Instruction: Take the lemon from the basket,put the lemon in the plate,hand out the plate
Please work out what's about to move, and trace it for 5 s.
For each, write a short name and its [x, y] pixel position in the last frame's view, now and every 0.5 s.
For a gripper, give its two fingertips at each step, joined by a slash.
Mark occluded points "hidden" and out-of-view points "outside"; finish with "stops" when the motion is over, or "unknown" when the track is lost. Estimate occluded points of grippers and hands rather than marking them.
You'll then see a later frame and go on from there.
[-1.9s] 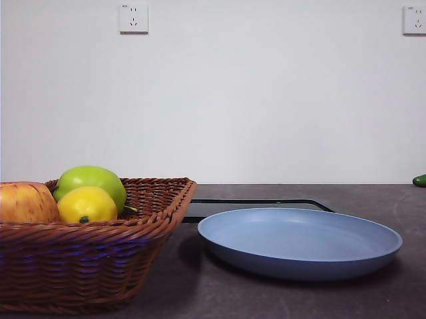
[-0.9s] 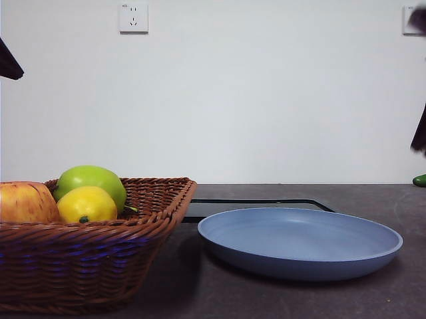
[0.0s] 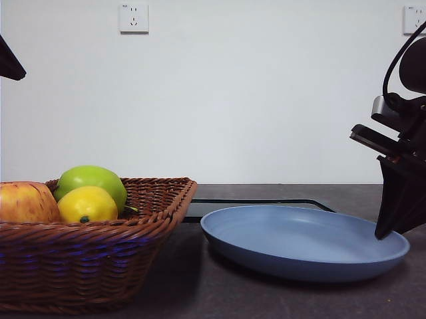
yellow lemon: [87, 208] [87, 208] [87, 208] [87, 208] [85, 208] [153, 141] [259, 130] [299, 144] [295, 149] [273, 164] [261, 182]
blue plate: [305, 243] [320, 230] [321, 209] [322, 196] [330, 196] [332, 194] [313, 174] [308, 174] [296, 170] [273, 179] [261, 193]
left gripper: [21, 78]/[25, 74] [24, 83]/[46, 58] [49, 139]/[92, 120] [56, 206]/[112, 203] [65, 213]/[121, 218] [130, 145]/[181, 141] [235, 134]/[289, 130] [270, 144]/[325, 133] [235, 113]/[288, 90] [211, 58]/[257, 34] [202, 22]/[242, 0]
right gripper: [378, 238]/[385, 241] [395, 213]/[401, 218] [397, 193]/[403, 198] [397, 181]/[403, 187] [404, 181]/[410, 187] [405, 179]/[411, 185] [388, 170]/[393, 174] [384, 169]/[389, 173] [365, 161]/[370, 165] [331, 172]/[336, 174] [309, 188]/[320, 192]

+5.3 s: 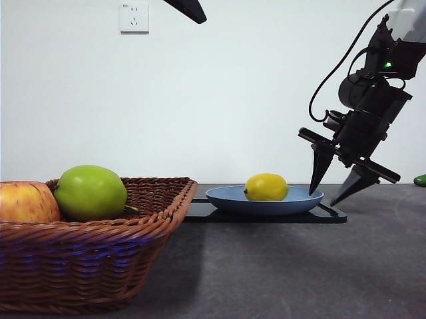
left gripper: [203, 22]/[243, 0] [195, 21]/[234, 0] [144, 26]/[178, 0] [95, 26]/[111, 0] [74, 31]/[80, 11] [48, 18]/[51, 13] outside outside outside outside outside
right gripper: [310, 195]/[331, 205] [324, 89]/[340, 96] [313, 0]/[330, 8] outside [358, 34]/[361, 40] [357, 35]/[361, 41] [357, 35]/[361, 41] [357, 35]/[361, 41] [357, 35]/[361, 41] [357, 35]/[361, 41] [365, 24]/[369, 30]

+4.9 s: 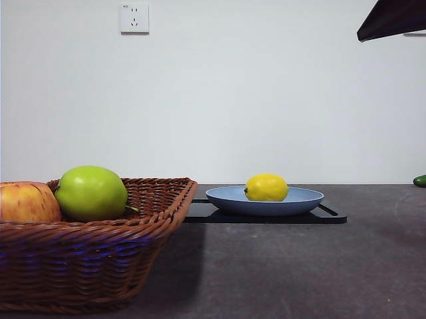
right gripper: [357, 35]/[361, 41] [383, 0]/[386, 5] outside outside outside outside outside outside outside outside outside

